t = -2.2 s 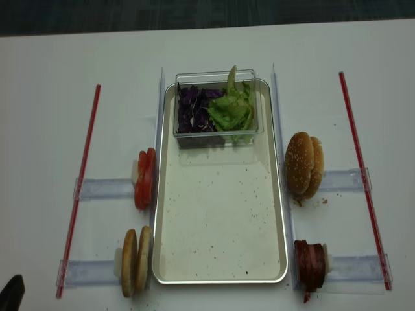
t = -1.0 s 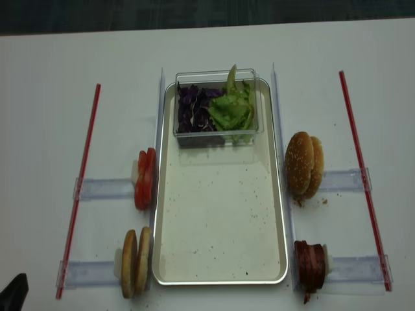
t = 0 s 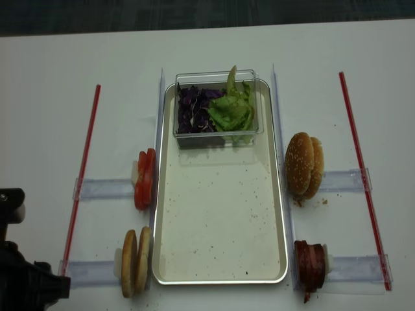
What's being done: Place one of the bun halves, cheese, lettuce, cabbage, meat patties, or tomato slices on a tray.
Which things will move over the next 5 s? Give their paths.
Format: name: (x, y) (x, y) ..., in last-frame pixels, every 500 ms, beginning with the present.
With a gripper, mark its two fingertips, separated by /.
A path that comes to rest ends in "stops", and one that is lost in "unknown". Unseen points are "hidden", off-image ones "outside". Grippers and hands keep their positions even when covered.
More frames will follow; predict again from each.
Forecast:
robot's left gripper: (2, 296)/(30, 293) (7, 299)/(34, 296) (5, 300)/(32, 297) (4, 293)/(32, 290) (7, 255)/(34, 252) (13, 245)/(39, 242) (68, 231)/(94, 230) (114, 248)/(141, 246) (141, 258)/(169, 256) (140, 249)/(166, 250) (134, 242)/(160, 241)

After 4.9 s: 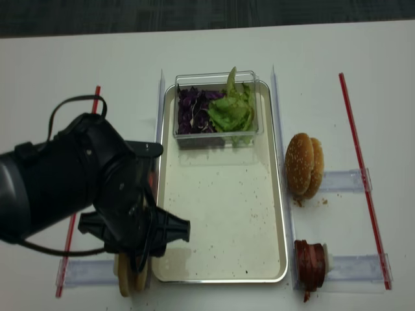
plain bun half: (143, 259) (142, 260) (140, 259) (139, 259) (137, 250) (137, 214) (137, 179) (143, 171) (202, 159) (223, 154) (224, 173)
robot's left gripper: (135, 243)/(161, 243) (131, 243)/(156, 243) (135, 246)/(155, 246) (142, 245)/(144, 245) (141, 238)/(142, 238) (136, 210)/(137, 210) (134, 160)/(136, 160) (142, 157)/(143, 157) (222, 144)/(223, 143) (247, 135)/(248, 134) (247, 162)/(248, 162)

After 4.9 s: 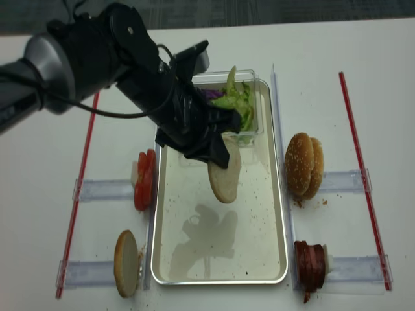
plain bun half: (224, 170) (224, 191) (224, 196) (223, 199) (223, 200) (222, 200) (220, 202) (228, 207) stops
robot's left gripper: (248, 157)/(248, 157) (247, 179)/(248, 179) (241, 182)/(252, 181) (226, 188)/(248, 186) (226, 188)/(249, 186) (226, 188)/(248, 186) (223, 188)/(245, 186) (223, 188)/(245, 186) (224, 180)/(247, 178) (223, 149)/(248, 146) (194, 149)/(220, 148)

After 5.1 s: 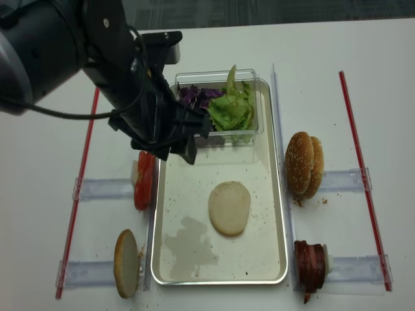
robot's left gripper: (170, 152)/(196, 152) (121, 153)/(148, 157) (72, 142)/(99, 142) (8, 142)/(35, 139) outside/(22, 166) outside/(18, 253) outside/(8, 280) outside outside outside outside

